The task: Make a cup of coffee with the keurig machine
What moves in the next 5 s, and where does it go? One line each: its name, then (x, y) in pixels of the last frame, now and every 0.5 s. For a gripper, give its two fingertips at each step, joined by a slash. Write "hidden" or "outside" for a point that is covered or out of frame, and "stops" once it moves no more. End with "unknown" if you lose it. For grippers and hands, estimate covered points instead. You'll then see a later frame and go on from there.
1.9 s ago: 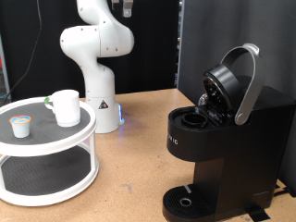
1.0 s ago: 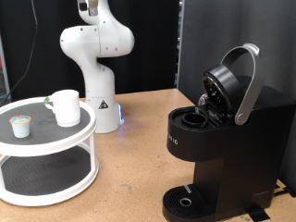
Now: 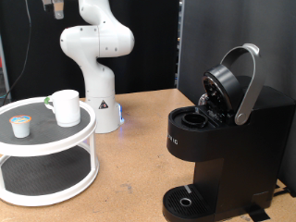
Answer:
gripper: (58, 17)/(50, 11) (49, 18)/(43, 14) (18, 27)/(20, 22) (7, 40)/(14, 34) (10, 45)/(14, 37) (13, 54)/(16, 45) (13, 62)/(17, 54) (22, 86)/(23, 76) (23, 102)/(23, 91) (17, 114)/(18, 103) (23, 123)/(21, 110)

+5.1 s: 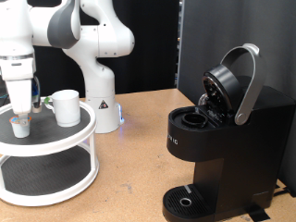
white coffee pod with orange and blue top: (20, 126) (20, 126) (20, 120) (20, 114) (24, 105) (43, 97) (69, 94) (90, 91) (112, 86) (141, 75) (170, 73)
gripper: (24, 123)/(21, 111) (23, 125)/(23, 114) (23, 126)/(23, 116) (23, 125)/(23, 118) (21, 113)/(22, 107) (19, 96)/(20, 90) (51, 95)/(53, 90) (67, 94)/(70, 89) (100, 82)/(101, 78) (117, 81)/(117, 77) (150, 69)/(149, 66)

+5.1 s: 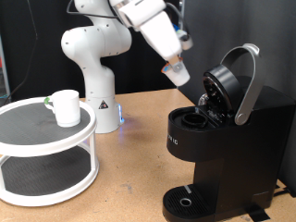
white coffee pod with orange and blue top: (176, 73) (183, 79) (181, 83) (184, 95) (190, 106) (192, 113) (194, 121) stops
gripper: (157, 68)/(155, 64) (183, 73)/(177, 68) (185, 77)/(179, 71) (183, 82)/(177, 77) (188, 97)/(181, 91) (195, 106)/(188, 99) (201, 111)/(188, 99) (201, 112)/(187, 98) (190, 95)/(183, 89) (186, 93)/(186, 93) (186, 93)/(186, 93)

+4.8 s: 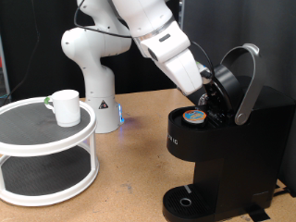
gripper: (186, 93)/(186, 93) (186, 93)/(186, 93) (186, 93)/(186, 93) (187, 93)/(187, 93) (187, 93)/(187, 93) (187, 93)/(187, 93) (189, 95)/(186, 92) (194, 98)/(183, 88) (193, 94)/(179, 80) (190, 87)/(175, 74) (184, 58)/(171, 49)

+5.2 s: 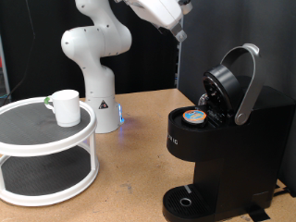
gripper: (183, 49)/(169, 42) (181, 40)/(167, 34) (197, 39)/(183, 33) (224, 40)/(206, 34) (242, 40)/(221, 33) (256, 35)/(236, 31) (257, 40)/(251, 38) (257, 44)/(257, 44) (258, 44)/(258, 44) (262, 39)/(262, 39) (261, 46)/(261, 46)

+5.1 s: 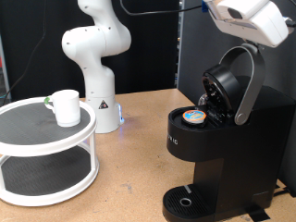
black Keurig lid with silver handle: (232, 85) (228, 85) (223, 88) (217, 91) (212, 95) (209, 100) (206, 106) (205, 109) stops
gripper: (260, 49)/(260, 49) (259, 50)/(259, 50) (243, 47)/(243, 47) (223, 53)/(223, 53) (210, 60)/(210, 60) (199, 65)/(199, 65) (188, 75)/(187, 75) (174, 90)/(174, 90) (165, 99)/(165, 99) (164, 102)/(164, 102) (166, 88)/(166, 88)

